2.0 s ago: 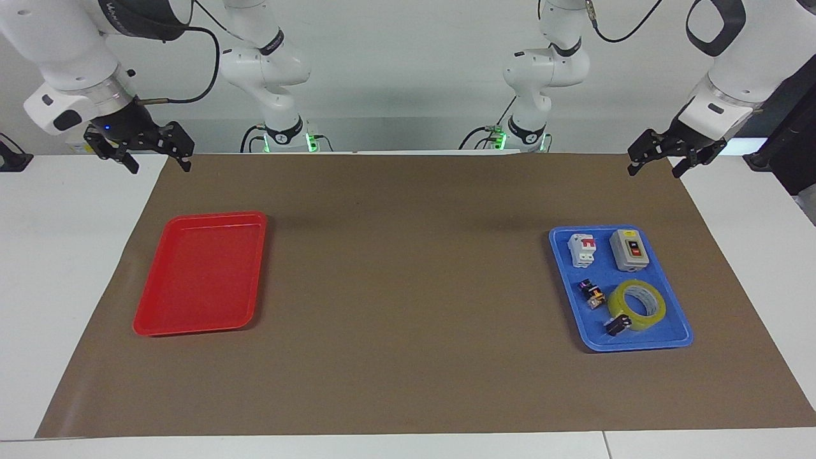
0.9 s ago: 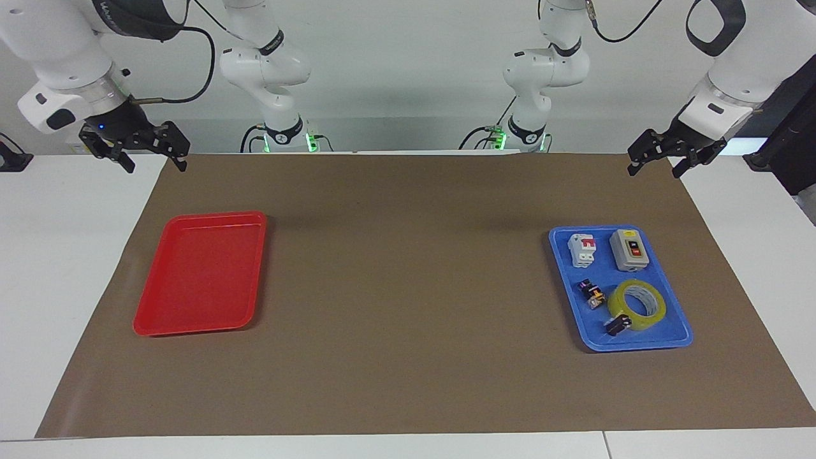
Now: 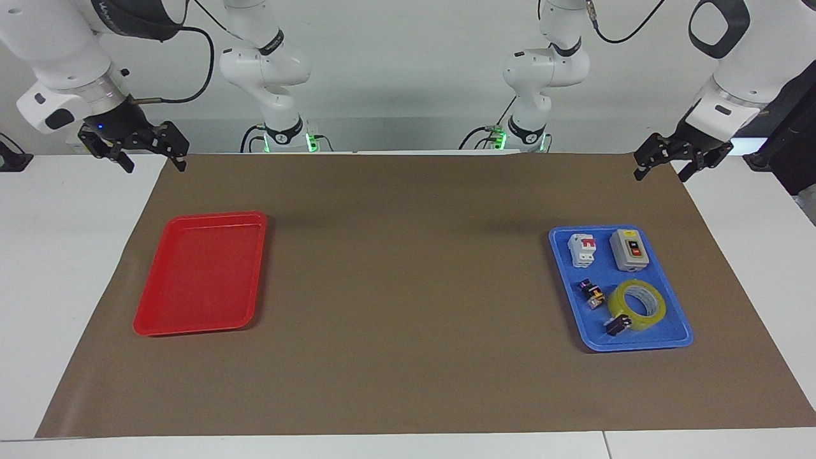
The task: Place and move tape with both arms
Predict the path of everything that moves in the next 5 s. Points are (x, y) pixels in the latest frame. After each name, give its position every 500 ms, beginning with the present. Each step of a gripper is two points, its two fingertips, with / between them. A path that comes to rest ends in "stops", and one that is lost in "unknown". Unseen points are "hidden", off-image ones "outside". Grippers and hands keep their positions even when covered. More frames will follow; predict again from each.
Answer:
yellow tape roll: (636, 305) (636, 305) (636, 305) (636, 305) (635, 304) (649, 287) (575, 280) (460, 279) (424, 271) (415, 267) (416, 266)
left gripper: (130, 172)/(182, 171) (129, 172)/(181, 171) (130, 172)/(182, 171) (130, 172)/(182, 171) (130, 172)/(182, 171) (131, 172)/(183, 171) (136, 171)/(188, 169) (139, 168)/(191, 166) (164, 176)/(215, 170) (195, 185)/(243, 179) (269, 214)/(315, 209)
right gripper: (637, 180)/(682, 181) (651, 229)/(695, 229) (642, 286)/(682, 286) (633, 300)/(666, 303) (640, 303)/(654, 307) (657, 285)/(665, 289) (585, 277)/(593, 281) (469, 274)/(481, 275) (434, 265)/(449, 267) (429, 263)/(458, 259) (496, 252)/(535, 243)

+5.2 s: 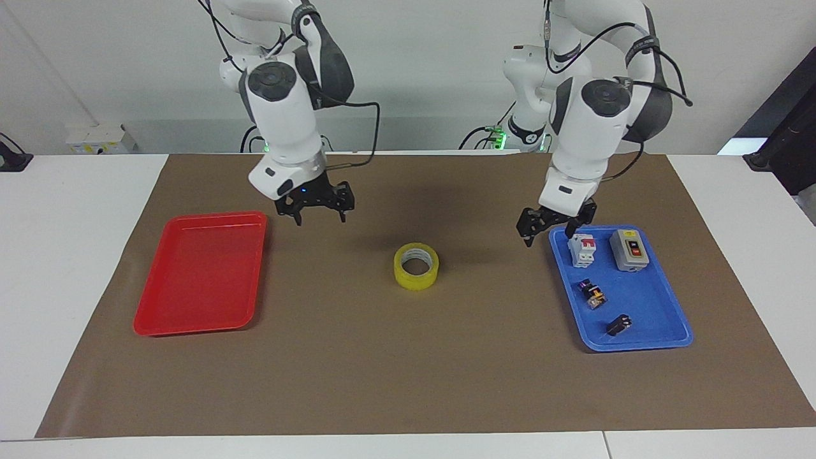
yellow tape roll: (416, 266) (416, 266) (416, 266) (416, 266) (416, 266) (413, 266) (348, 262) (278, 263) (212, 265) (202, 262) (204, 261)
left gripper: (300, 226)/(344, 222) (351, 245)/(392, 242) (376, 260)/(414, 259) (378, 262)/(412, 261) (384, 266)/(407, 265) (388, 266)/(400, 265) (322, 265)/(333, 264) (251, 266)/(263, 265) (184, 267)/(197, 267) (174, 266)/(187, 266) (159, 257)/(187, 254)
right gripper: (528, 246)/(569, 237) (606, 214)/(648, 210) (645, 182)/(688, 180) (636, 182)/(680, 179) stops

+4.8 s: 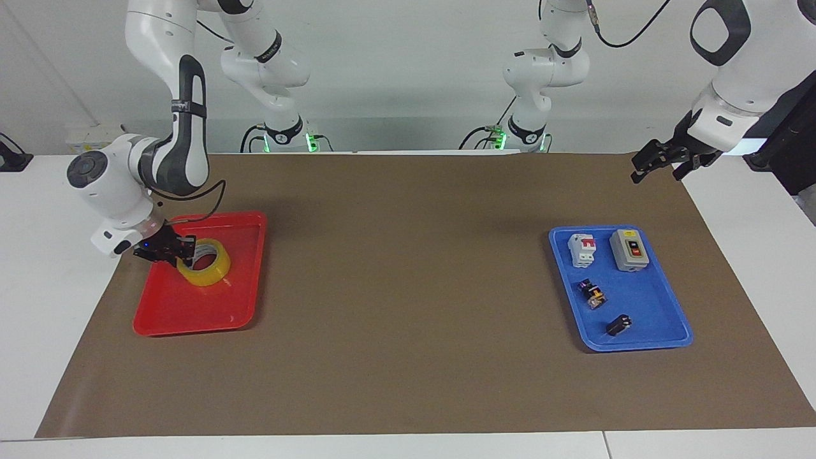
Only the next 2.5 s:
left gripper: (175, 265)/(190, 265) (135, 244)/(181, 235) (116, 192)/(170, 185) (120, 177)/(174, 171) (118, 171)/(172, 164) (118, 171)/(172, 165)

